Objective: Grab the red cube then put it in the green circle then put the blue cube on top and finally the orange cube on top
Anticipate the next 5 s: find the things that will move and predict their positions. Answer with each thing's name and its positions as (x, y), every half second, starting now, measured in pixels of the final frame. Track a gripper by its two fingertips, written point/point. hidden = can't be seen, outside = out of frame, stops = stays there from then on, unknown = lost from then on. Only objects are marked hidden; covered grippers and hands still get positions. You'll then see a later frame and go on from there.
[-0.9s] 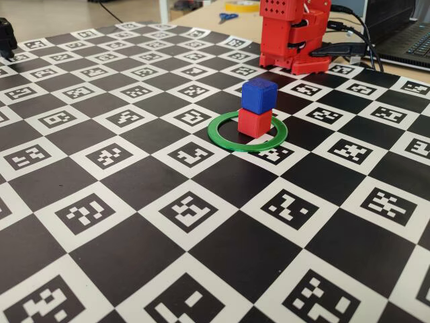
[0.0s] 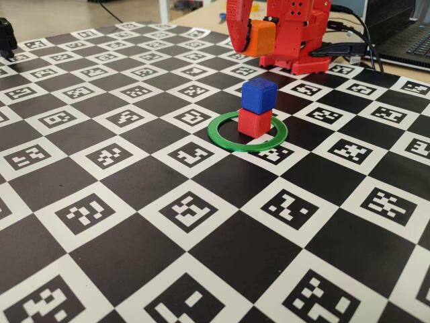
orange cube: (258, 38) (256, 55) (256, 67) (257, 70) stops
red robot gripper: (239, 52)/(268, 40) (238, 69)/(266, 57) (239, 81)/(266, 68) (240, 84)/(267, 71) (229, 85)/(271, 73) (217, 81)/(275, 70) (220, 20)/(274, 29) outside outside outside outside

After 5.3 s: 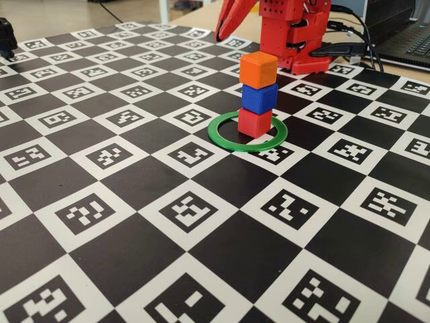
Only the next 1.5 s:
red robot gripper: (220, 40)/(217, 41) (229, 61)/(225, 61) (238, 81)/(232, 81) (238, 81)/(232, 81)

